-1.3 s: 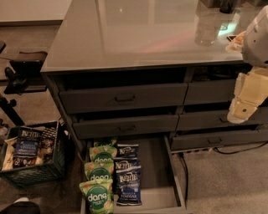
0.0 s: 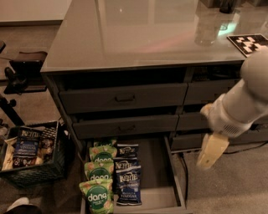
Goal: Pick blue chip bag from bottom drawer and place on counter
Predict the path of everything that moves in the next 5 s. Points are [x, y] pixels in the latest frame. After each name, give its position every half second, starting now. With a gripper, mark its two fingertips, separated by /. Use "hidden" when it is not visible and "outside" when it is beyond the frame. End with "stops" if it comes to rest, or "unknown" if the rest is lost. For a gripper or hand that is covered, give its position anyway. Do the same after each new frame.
robot gripper: [202, 167]/[202, 111] [195, 171]/[198, 118] [189, 175]/[193, 125] [182, 178]/[188, 132] [172, 179]/[179, 138] [163, 180]/[171, 144] [160, 181]/[168, 146] [151, 184]/[161, 151] [139, 185]/[149, 154] [139, 186]/[149, 155] [138, 187]/[147, 155]

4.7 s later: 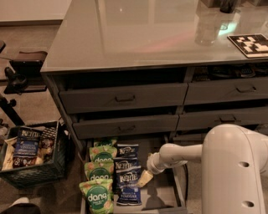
blue Kettle chip bag: [129, 186] [129, 186] [129, 186] [129, 186] [129, 186] [129, 186] [128, 188] [128, 191] [127, 193] stops
robot gripper: [139, 186]/[149, 155] [138, 187]/[145, 155] [137, 187]/[141, 155] [136, 187]/[139, 156] [134, 189]/[137, 159] [135, 191]/[137, 161] [135, 189]/[138, 166] [134, 185]/[137, 171] [134, 181]/[136, 176] [134, 182]/[136, 176] [134, 184]/[135, 178]

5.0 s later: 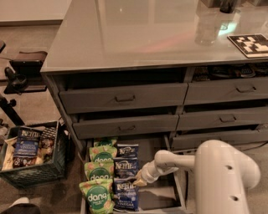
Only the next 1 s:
blue Kettle chip bag: [126, 194] [128, 190] [130, 199]
robot gripper: [134, 184]/[135, 178] [138, 184]/[137, 180] [139, 194]/[139, 188]

